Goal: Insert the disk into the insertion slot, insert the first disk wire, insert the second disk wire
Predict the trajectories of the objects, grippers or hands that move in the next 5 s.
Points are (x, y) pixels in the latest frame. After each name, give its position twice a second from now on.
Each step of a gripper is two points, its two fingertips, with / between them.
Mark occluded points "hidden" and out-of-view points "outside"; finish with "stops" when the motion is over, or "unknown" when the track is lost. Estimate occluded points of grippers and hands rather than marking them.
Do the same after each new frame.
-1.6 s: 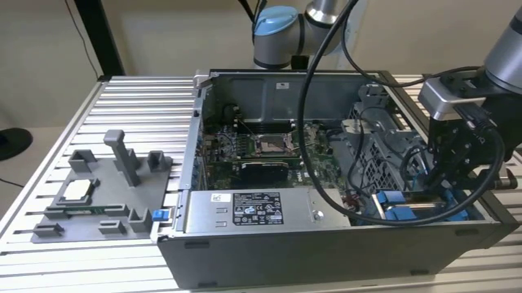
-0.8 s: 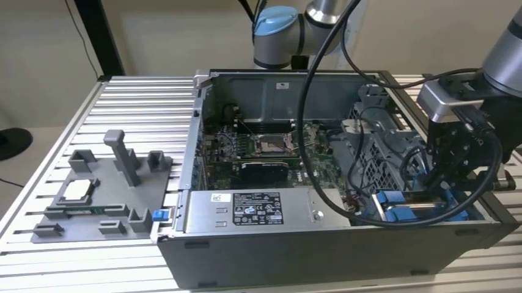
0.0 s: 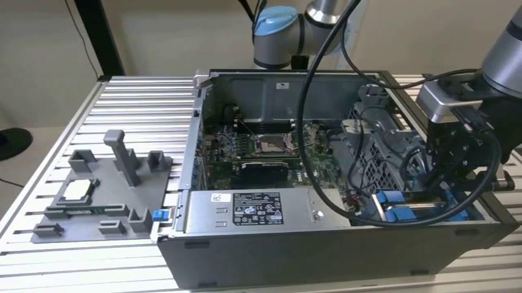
gripper: (432, 188)/(432, 188) (432, 187)/(432, 187) (432, 187)/(432, 187) (431, 187)/(431, 187) (431, 187)/(431, 187) (430, 188)/(430, 188) (428, 190)/(428, 190) (428, 189)/(428, 189) (434, 182)/(434, 182) (439, 175)/(439, 175) (441, 173)/(441, 173)

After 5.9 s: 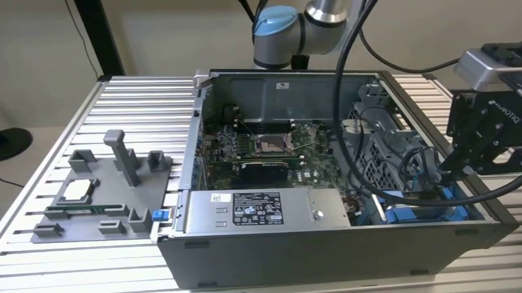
gripper: (450, 172)/(450, 172) (440, 144)/(475, 191) (438, 143)/(474, 190) (442, 142)/(478, 190) (443, 144)/(479, 191) (443, 146)/(479, 193) stops

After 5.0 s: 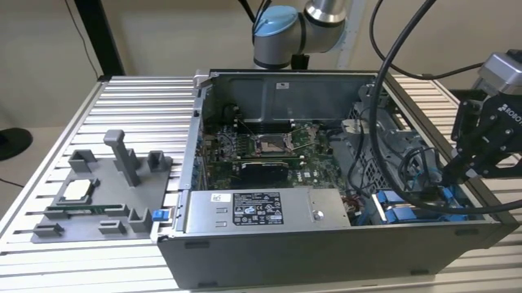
gripper: (440, 148)/(476, 195) (440, 148)/(476, 194) (440, 148)/(475, 194) (447, 169)/(455, 179) (449, 175)/(449, 175) (449, 175)/(449, 175) (449, 175)/(449, 175) (450, 174)/(450, 174) (452, 169)/(452, 169) (451, 166)/(451, 166) (446, 165)/(446, 165)

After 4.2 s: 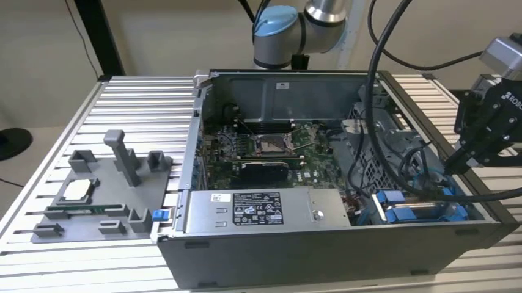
black disk power cable: (420, 162) (418, 161) (415, 161) (413, 160) (410, 160) (409, 160) stops
gripper: (453, 167)/(453, 167) (449, 165)/(449, 165) (444, 165)/(444, 165) (439, 165)/(439, 165) (434, 165)/(434, 165) (428, 166)/(428, 166) (424, 166)/(424, 166) (424, 166)/(424, 166) (425, 167)/(425, 167) stops

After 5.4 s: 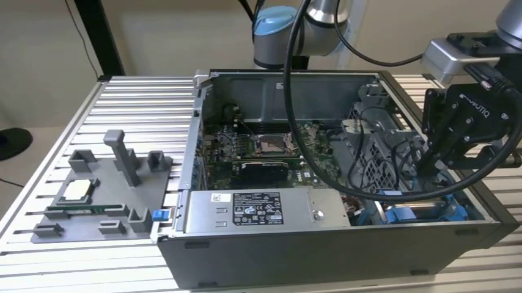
gripper: (427, 170)/(427, 170) (426, 170)/(426, 170) (425, 172)/(425, 172) (424, 175)/(424, 175) (424, 175)/(424, 175) (424, 175)/(424, 175) (424, 175)/(424, 175) (424, 177)/(424, 177) (424, 179)/(424, 179) stops

